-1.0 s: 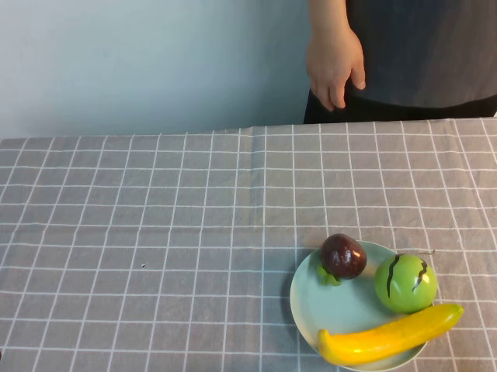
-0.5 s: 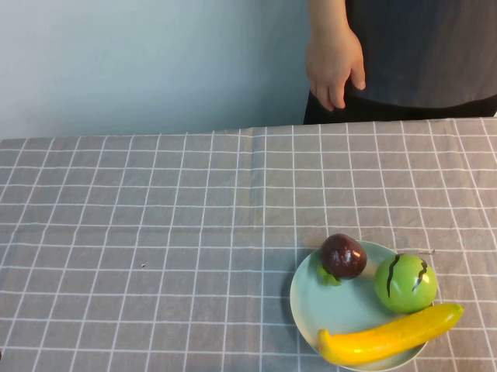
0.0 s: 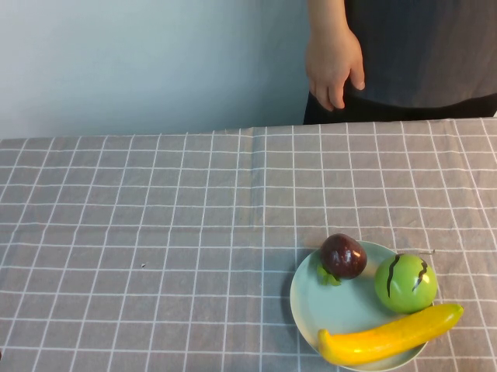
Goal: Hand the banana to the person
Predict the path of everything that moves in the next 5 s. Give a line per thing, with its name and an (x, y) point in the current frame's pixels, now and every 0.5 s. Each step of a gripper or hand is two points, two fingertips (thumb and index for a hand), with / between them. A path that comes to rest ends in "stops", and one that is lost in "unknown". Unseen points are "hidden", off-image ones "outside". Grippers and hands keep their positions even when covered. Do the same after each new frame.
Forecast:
yellow banana: (390, 339) (390, 339) (390, 339) (390, 339) (390, 339) (390, 339) (390, 339) (390, 339) (390, 339) (391, 332) (410, 329)
robot's right gripper: outside outside outside outside (470, 298)/(470, 298) (393, 360)/(388, 318) (386, 358)/(369, 309) (391, 363)/(374, 314) (385, 364)/(369, 316) (379, 356)/(369, 327) (383, 349)/(381, 323)

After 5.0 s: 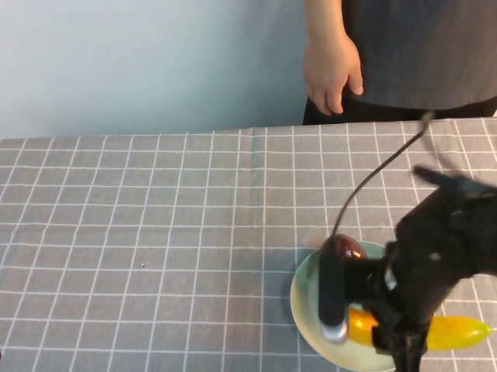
yellow banana: (410, 329) (457, 274) (443, 118) (335, 101) (319, 112) (302, 123) (296, 126) (286, 118) (276, 112) (261, 107) (249, 98)
person's hand: (358, 94)/(338, 112) (245, 114)/(283, 181) (242, 122)/(292, 198) (251, 122)/(304, 169) (260, 116)/(297, 162) (268, 109)/(290, 156) (279, 105)/(288, 151) (276, 99)/(279, 143) (269, 96)/(270, 137) (253, 93)/(253, 134) (237, 82)/(239, 124)
robot's right gripper: (383, 349)/(381, 323) (431, 280)/(449, 256) (400, 127)/(417, 98) (305, 114)/(313, 85) (302, 126)/(314, 83) (338, 105)/(362, 70) outside outside outside outside outside

